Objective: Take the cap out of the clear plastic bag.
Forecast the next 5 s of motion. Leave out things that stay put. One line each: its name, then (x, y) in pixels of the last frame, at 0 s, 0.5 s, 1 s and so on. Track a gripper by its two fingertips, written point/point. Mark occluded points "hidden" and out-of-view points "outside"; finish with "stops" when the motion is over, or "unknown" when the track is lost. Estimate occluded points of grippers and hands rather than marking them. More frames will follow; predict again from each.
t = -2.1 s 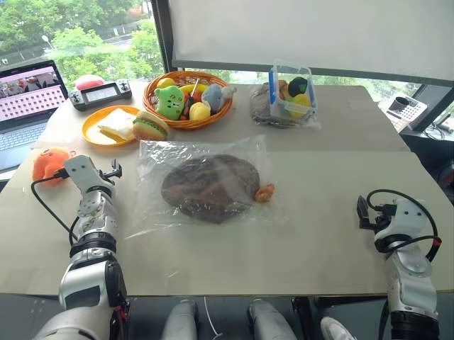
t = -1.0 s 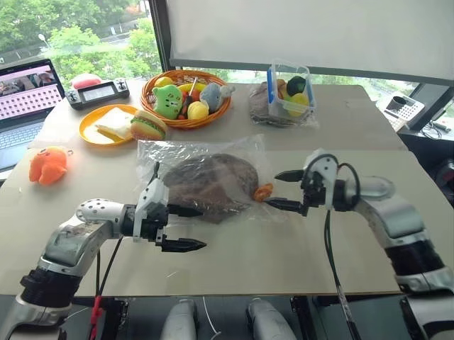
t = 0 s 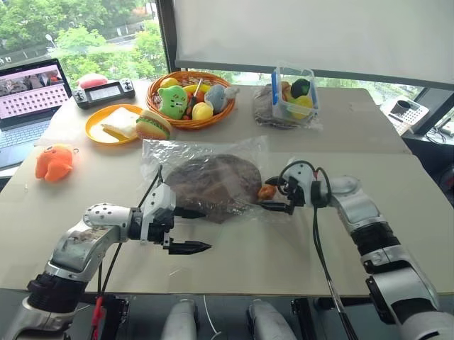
brown cap: (213, 187) (213, 186) (210, 187) (206, 187) (205, 187) (214, 185) (223, 184) (215, 186) (206, 187) (201, 187) (219, 184)
clear plastic bag: (209, 184) (209, 184) (206, 184) (202, 184) (201, 184) (209, 184) (217, 183) (209, 184) (201, 185) (199, 186) (216, 182)
toy chicken drumstick: (267, 192) (267, 188) (302, 185) (346, 180) (387, 183) (394, 188) (400, 192) (387, 187) (373, 182) (373, 181) (400, 193)
toy hamburger: (154, 126) (155, 126) (150, 127) (144, 129) (143, 128) (151, 129) (159, 129) (149, 133) (139, 137) (137, 139) (159, 130)
toy sandwich: (121, 123) (122, 123) (117, 124) (111, 126) (109, 125) (118, 125) (126, 124) (116, 129) (106, 135) (105, 137) (127, 126)
left gripper: (211, 246)/(206, 215) (212, 244)/(207, 213) (215, 245)/(208, 213) (217, 245)/(210, 213) (226, 246)/(219, 215) (255, 243)/(246, 212) (281, 237)/(269, 208) (249, 232)/(239, 204) (216, 227)/(210, 200) (206, 229)/(194, 204) (255, 227)/(242, 196)
right gripper: (258, 204)/(265, 182) (257, 197)/(262, 184) (292, 185)/(300, 177) (337, 171)/(348, 168) (370, 149)/(399, 147) (345, 207)/(367, 197) (323, 255)/(341, 238) (320, 253)/(338, 237) (316, 250)/(334, 235) (309, 245)/(327, 230) (310, 244)/(326, 227)

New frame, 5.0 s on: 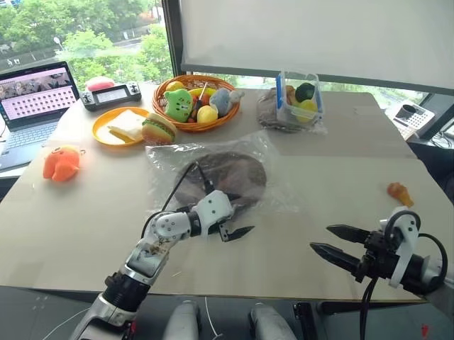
brown cap: (219, 184) (222, 184) (223, 184) (219, 185) (211, 187) (189, 189) (170, 191) (156, 191) (146, 192) stops
clear plastic bag: (216, 182) (218, 182) (219, 182) (215, 183) (207, 185) (184, 186) (164, 187) (151, 188) (143, 189) (144, 194) (145, 194)
left gripper: (255, 227)/(242, 196) (283, 228)/(271, 200) (295, 221)/(281, 196) (289, 208)/(286, 203) (277, 215)/(276, 213) (237, 226)/(237, 224) (189, 232)/(189, 230) (151, 237)/(150, 229) (133, 244)/(131, 218) (155, 246)/(145, 209) (188, 238)/(169, 208)
right gripper: (310, 244)/(326, 227) (316, 242)/(333, 227) (317, 244)/(336, 229) (320, 245)/(342, 232) (322, 249)/(346, 237) (314, 253)/(339, 242) (303, 253)/(326, 240) (294, 247)/(315, 231) (289, 241)/(307, 224) (285, 239)/(301, 222) (272, 242)/(286, 217)

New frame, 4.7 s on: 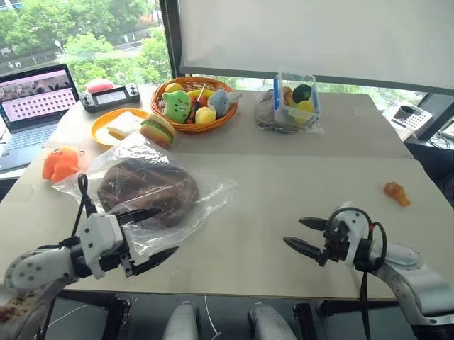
brown cap: (148, 193) (147, 193) (145, 193) (140, 193) (170, 170) (171, 175) (172, 180) (171, 181) (168, 181) (167, 181) (162, 179)
clear plastic bag: (145, 194) (145, 194) (142, 193) (138, 195) (172, 169) (172, 177) (172, 186) (171, 185) (168, 183) (166, 181) (161, 179)
toy chicken drumstick: (397, 193) (396, 193) (393, 192) (388, 189) (397, 193) stops
left gripper: (179, 246)/(162, 210) (194, 232)/(175, 206) (184, 229)/(168, 208) (158, 229)/(156, 227) (187, 167)/(185, 164) (205, 194)/(194, 184) (223, 221)/(204, 204) (233, 227)/(214, 209) (224, 225)/(211, 211) (216, 217)/(212, 212) (207, 208)/(206, 206)
right gripper: (283, 239)/(299, 220) (264, 244)/(278, 215) (252, 252)/(267, 222) (255, 239)/(272, 212) (245, 232)/(262, 210) (248, 228)/(266, 206) (252, 224)/(270, 202) (257, 223)/(277, 202) (258, 223)/(278, 202) (259, 223)/(279, 202) (240, 174)/(262, 157)

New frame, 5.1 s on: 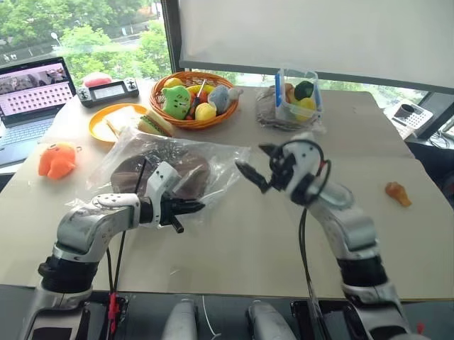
brown cap: (160, 178) (158, 178) (157, 177) (157, 175) (156, 174) (148, 179) (146, 181) (163, 177) (200, 178) (258, 165) (330, 103)
clear plastic bag: (160, 178) (158, 178) (157, 177) (156, 175) (154, 175) (146, 179) (145, 181) (154, 182) (162, 182) (171, 186) (173, 193)
toy chicken drumstick: (398, 193) (397, 192) (396, 191) (395, 191) (394, 190) (389, 187) (387, 187) (393, 189) stops
toy hamburger: (155, 126) (153, 126) (152, 125) (151, 125) (150, 126) (145, 127) (145, 127) (148, 126) (152, 126) (157, 127) (161, 131)
toy sandwich: (123, 122) (121, 121) (119, 121) (119, 121) (118, 122) (112, 123) (112, 123) (116, 122) (118, 122) (120, 123) (121, 122)
left gripper: (206, 206)/(204, 204) (204, 205)/(203, 203) (204, 201)/(203, 199) (204, 192)/(203, 190) (207, 189)/(206, 187) (209, 189)/(207, 187) (208, 189)/(207, 186) (208, 195)/(206, 193) (208, 199)/(206, 197) (207, 203)/(205, 201) (208, 211)/(206, 207)
right gripper: (236, 162)/(258, 145) (244, 165)/(268, 151) (234, 174)/(256, 160) (206, 187)/(228, 170) (195, 185)/(211, 170) (188, 185)/(198, 173) (191, 183)/(193, 178) (206, 183)/(208, 180) (240, 185)/(241, 182) (309, 171)/(311, 169) (404, 126)/(408, 124)

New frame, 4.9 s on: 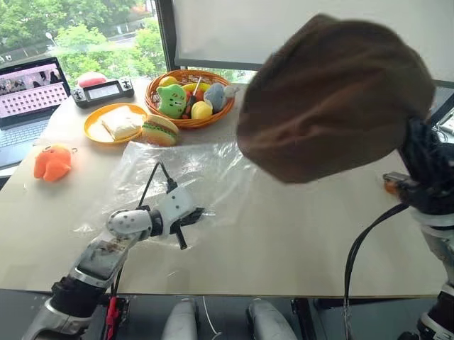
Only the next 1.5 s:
brown cap: (335, 98) (312, 125) (290, 152) (267, 173)
clear plastic bag: (172, 193) (177, 195) (182, 198) (185, 201)
toy hamburger: (160, 131) (164, 131) stops
left gripper: (205, 210)/(204, 208) (221, 214)/(216, 203) (238, 219)/(229, 199) (236, 198)/(224, 179)
right gripper: (409, 120)/(413, 118) (386, 149)/(389, 146) (362, 177)/(365, 174) (359, 181)/(385, 191)

